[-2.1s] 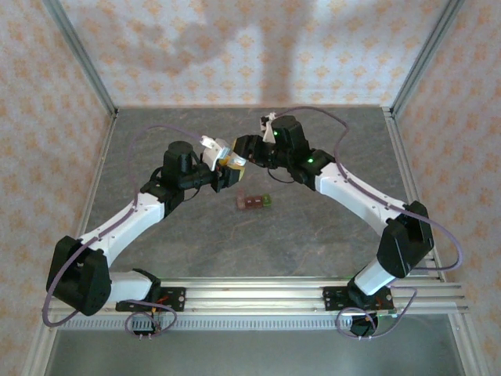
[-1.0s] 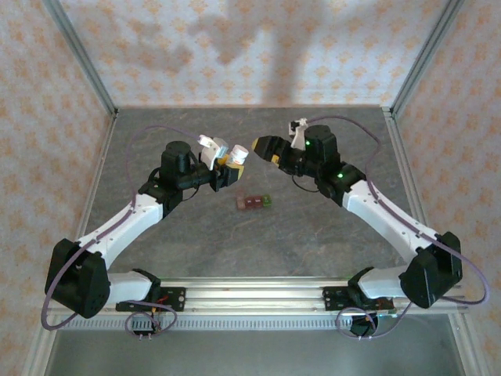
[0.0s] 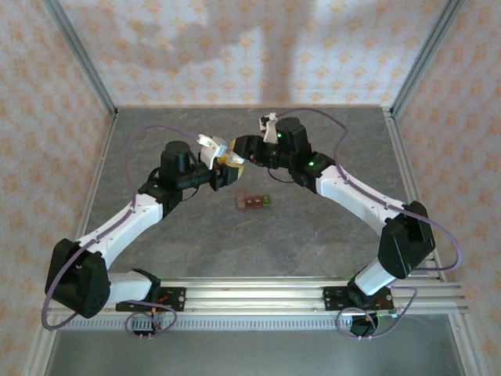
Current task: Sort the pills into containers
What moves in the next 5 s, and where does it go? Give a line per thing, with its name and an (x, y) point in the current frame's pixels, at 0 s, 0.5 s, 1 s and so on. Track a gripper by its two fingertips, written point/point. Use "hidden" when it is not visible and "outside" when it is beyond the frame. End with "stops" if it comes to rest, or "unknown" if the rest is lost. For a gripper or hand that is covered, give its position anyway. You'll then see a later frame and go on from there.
white bottle cap: (240, 150) (240, 147) (240, 147) (240, 147) (239, 146) (240, 146) (242, 145) (243, 145) (262, 141) (289, 159) (303, 178)
robot's right gripper: (232, 147)/(239, 150) (235, 148)/(244, 150) (238, 146)/(251, 151) (240, 139)/(254, 150) (230, 140)/(241, 148) (239, 145)/(244, 148) (240, 147)/(244, 149) (239, 139)/(243, 144) (259, 132)/(264, 135) (290, 165)/(298, 169) (307, 176)/(315, 180)

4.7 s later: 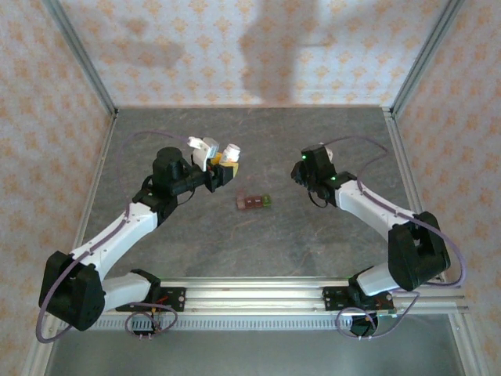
white pill bottle: (229, 157) (228, 158) (227, 159) (227, 161) (226, 164) (226, 172) (229, 184) (232, 196) (234, 203) (235, 206) (235, 207)
white bottle cap: (300, 172) (304, 181) (309, 190) (311, 194) (312, 194) (312, 194) hidden hidden hidden hidden hidden
robot's left gripper: (228, 158)/(236, 164) (227, 158)/(235, 164) (226, 161)/(234, 167) (226, 162)/(234, 168) (226, 163)/(234, 169) (225, 174)/(232, 179) (222, 189)/(230, 192) (228, 200)/(236, 203) (232, 206)/(240, 209) stops
robot's right gripper: (298, 170)/(306, 174) (309, 180)/(318, 185) (310, 185)/(318, 189) (309, 188)/(320, 195) (305, 181)/(321, 190) (291, 177)/(308, 185) (268, 192)/(285, 195) (264, 194)/(281, 197) (263, 194)/(279, 197) (262, 193)/(278, 196) (261, 189)/(278, 192)

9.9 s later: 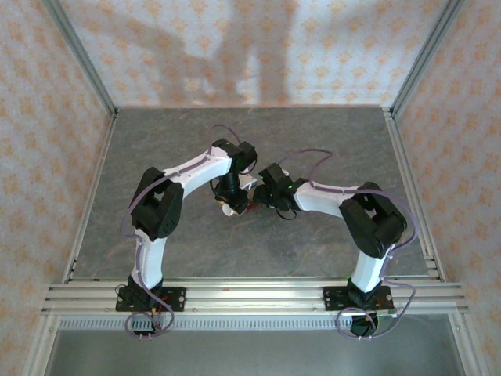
white pill bottle: (233, 205) (233, 206) (233, 207) (232, 209) (232, 211) (232, 213) (232, 210) (232, 198) (230, 174) (228, 151) (230, 154)
robot's left gripper: (229, 208)/(238, 213) (228, 208)/(237, 214) (228, 209)/(236, 215) (227, 211)/(236, 217) (226, 211)/(235, 217) (227, 214)/(236, 219) (227, 210)/(236, 215) (229, 202)/(237, 207) (228, 180)/(237, 185) (227, 150)/(237, 157) (230, 149)/(239, 157)
robot's right gripper: (259, 197)/(275, 201) (259, 197)/(274, 201) (258, 198)/(274, 201) (258, 198)/(274, 202) (258, 198)/(274, 202) (258, 198)/(274, 202) (258, 198)/(274, 202) (258, 198)/(274, 201) (259, 178)/(276, 182) (298, 168)/(315, 175) (305, 183)/(324, 188)

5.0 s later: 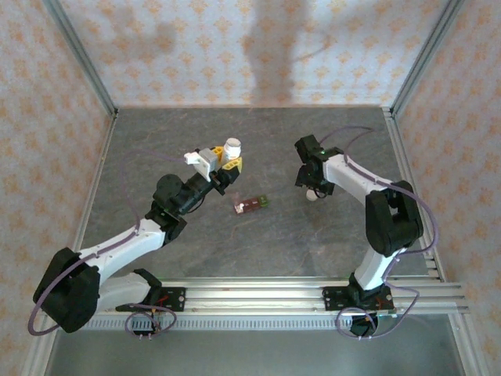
white pill bottle: (230, 154) (231, 154) (231, 154) (231, 154) (235, 159) (240, 166) (244, 170) (246, 172) (248, 174) (248, 178) (248, 178)
white bottle cap: (312, 194) (312, 194) (312, 194) (310, 195) (295, 176) (278, 153) (269, 154) (261, 160) (255, 164) (254, 169) (252, 168)
robot's left gripper: (230, 149)/(239, 157) (230, 149)/(240, 157) (231, 149)/(240, 158) (231, 149)/(240, 158) (232, 155)/(241, 163) (240, 162)/(248, 170) (245, 166)/(252, 174) (247, 167)/(254, 176) (248, 169)/(255, 178) (249, 174)/(256, 183) (248, 176)/(254, 184)
robot's right gripper: (305, 183)/(324, 188) (306, 189)/(323, 193) (305, 190)/(321, 194) (306, 192)/(316, 194) (303, 177)/(312, 179) (273, 143)/(282, 144) (266, 153)/(275, 153) (255, 158)/(264, 158) (252, 162)/(260, 162) (250, 169)/(258, 168) (249, 169)/(257, 170)

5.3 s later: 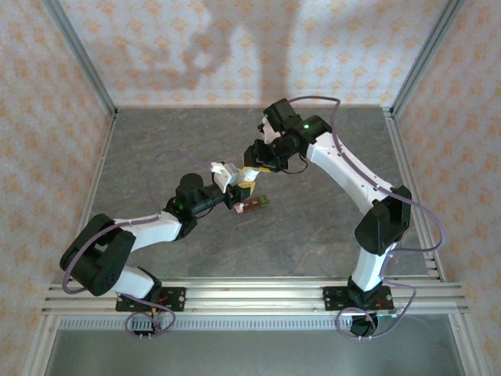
white pill bottle: (247, 177) (247, 171) (247, 170) (247, 170) (247, 170) (247, 171) (246, 171) (247, 168) stops
white bottle cap: (251, 167) (251, 161) (252, 161) (252, 161) (251, 161) (251, 161) (251, 161) (251, 159) (250, 158) stops
robot's left gripper: (247, 173)/(254, 182) (247, 166)/(254, 175) (248, 165)/(255, 174) (250, 165)/(256, 174) (250, 165)/(256, 174) (249, 165)/(255, 174) stops
robot's right gripper: (246, 167)/(257, 169) (238, 159)/(260, 164) (256, 148)/(277, 150) (251, 156)/(270, 154) (247, 159)/(262, 158) (248, 158)/(257, 159) (248, 157)/(258, 160) (252, 138)/(273, 142) (241, 157)/(258, 155) (245, 158)/(254, 157) (242, 152)/(255, 157)

